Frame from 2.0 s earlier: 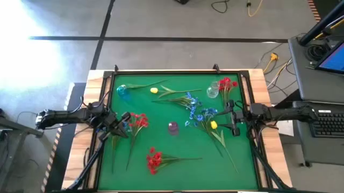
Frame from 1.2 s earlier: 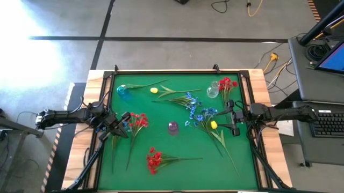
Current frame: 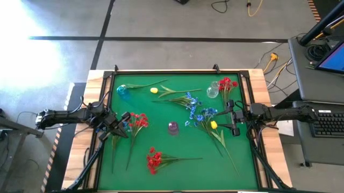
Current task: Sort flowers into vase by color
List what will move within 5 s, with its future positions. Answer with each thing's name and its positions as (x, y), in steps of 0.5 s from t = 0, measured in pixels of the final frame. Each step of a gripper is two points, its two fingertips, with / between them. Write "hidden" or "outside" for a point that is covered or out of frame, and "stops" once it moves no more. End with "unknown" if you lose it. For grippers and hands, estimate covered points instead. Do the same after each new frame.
robot's left gripper: (127, 138)/(127, 138) (127, 138)/(127, 138) (127, 138)/(127, 138) (127, 137)/(127, 137) (108, 131)/(108, 131) (136, 120)/(136, 120) (141, 121)/(141, 121) (145, 122)/(145, 122) (149, 121)/(149, 121) (151, 116)/(151, 116) (151, 115)/(151, 115)
robot's right gripper: (217, 126)/(215, 117) (217, 126)/(215, 117) (217, 126)/(215, 117) (217, 126)/(215, 117) (217, 121)/(215, 114) (216, 111)/(216, 105) (216, 109)/(218, 104) (215, 107)/(217, 104) (215, 108)/(221, 106) (221, 103)/(230, 101) (222, 100)/(231, 98)

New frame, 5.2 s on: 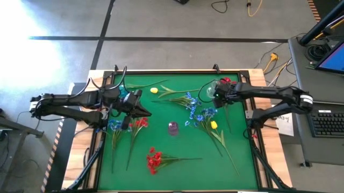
red flower bunch: (226, 95) (226, 95) (226, 95) (227, 87) (228, 73) (229, 59) (212, 58) (204, 73) (194, 87) (186, 93) (183, 95)
robot's left gripper: (151, 115)/(151, 115) (152, 112)/(152, 112) (152, 112)/(152, 112) (152, 112)/(152, 112) (152, 112)/(152, 112) (152, 112)/(152, 112) (154, 116)/(154, 116) (150, 122)/(150, 122) (148, 124)/(148, 124) stops
robot's right gripper: (222, 101)/(230, 98) (222, 103)/(230, 101) (221, 102)/(229, 101) (223, 102)/(227, 101) (226, 97)/(226, 97) (229, 73)/(230, 73) (208, 66)/(208, 66) (195, 85)/(195, 85) (184, 99)/(184, 99) (179, 103)/(179, 103) (177, 106)/(177, 104)

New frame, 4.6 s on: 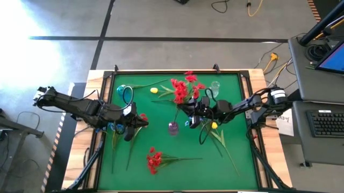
red flower bunch: (185, 93) (182, 95) (176, 103) stops
blue flower bunch: (116, 136) (116, 136) (116, 136) (116, 136) (116, 136) (116, 136) (116, 136) (116, 136) (116, 136) (118, 136) (124, 129)
robot's left gripper: (148, 125)/(148, 125) (148, 125)/(148, 125) (148, 125)/(148, 125) (142, 131)/(142, 131) (133, 140)/(133, 140) (126, 143)/(126, 143) (114, 145)/(119, 148) (111, 142)/(117, 145) (112, 141)/(116, 143) (115, 142)/(115, 142) (115, 136)/(115, 136)
robot's right gripper: (178, 104)/(178, 103) (176, 106)/(176, 104) (174, 112)/(174, 106) (179, 116)/(180, 107) (186, 119)/(188, 111) (191, 127)/(192, 120) (192, 132)/(193, 125) stops

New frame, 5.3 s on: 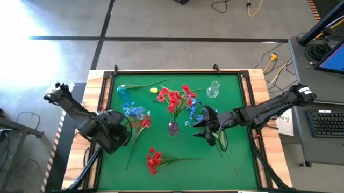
blue flower bunch: (128, 121) (131, 109) (146, 110) (159, 131) (189, 134) (198, 131) (203, 126) (204, 128) (209, 116) (227, 85) (227, 64)
robot's left gripper: (124, 127)/(124, 127) (125, 115)/(125, 115) (139, 116)/(139, 116) (157, 133)/(157, 133) (182, 134)/(182, 134) (190, 133)/(190, 133) (196, 128)/(196, 128) (198, 130)/(198, 130) (191, 126)/(193, 135) (169, 121)/(171, 134) (152, 119)/(155, 131)
robot's right gripper: (193, 134)/(193, 127) (193, 134)/(193, 127) (194, 141)/(191, 132) (194, 138)/(191, 126) (196, 137)/(192, 123) (196, 138)/(192, 123) (195, 138)/(192, 123) (193, 131)/(192, 127) (194, 127)/(194, 127) (212, 87)/(212, 87) (219, 71)/(219, 71)

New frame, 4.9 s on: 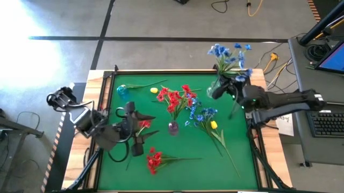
blue flower bunch: (227, 64) (230, 64) (230, 65) (226, 69) (222, 72) (218, 75) stops
robot's left gripper: (155, 119)/(158, 130) (145, 118)/(149, 129) (143, 118)/(146, 128) (138, 115)/(142, 124) (138, 115)/(142, 124) (138, 115)/(142, 124) (138, 115)/(141, 124) (142, 126)/(145, 136) stops
robot's right gripper: (218, 72)/(218, 72) (222, 70)/(223, 70) (222, 71)/(222, 71) (219, 72)/(219, 72) (217, 72)/(220, 72) (214, 76)/(220, 74) (214, 80)/(222, 78) (215, 91)/(223, 89) (214, 114)/(221, 111) (220, 138)/(227, 134) (220, 146)/(226, 142)

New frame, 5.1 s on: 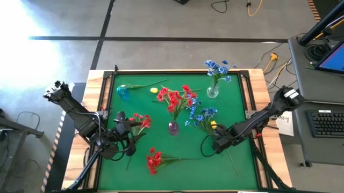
yellow tulip: (222, 142) (224, 140) (227, 137) (217, 139) (197, 143) (178, 148) (170, 152) (168, 150) (167, 147) (149, 123) (128, 92)
robot's left gripper: (142, 124)/(146, 133) (143, 124)/(145, 133) (145, 128)/(147, 138) (151, 139)/(151, 150) (162, 146)/(161, 158) (171, 144)/(170, 156) (172, 150)/(171, 158) (173, 151)/(173, 151) (172, 151)/(172, 151) (156, 129)/(156, 129) (134, 94)/(134, 94)
robot's right gripper: (220, 145)/(225, 142) (222, 143)/(222, 143) (228, 139)/(228, 139) (222, 149)/(222, 149) (196, 153)/(196, 153) (175, 152)/(175, 152) (168, 150)/(168, 150) (167, 149)/(167, 149) (169, 148)/(169, 141) (175, 142)/(176, 131) (178, 140)/(179, 129)

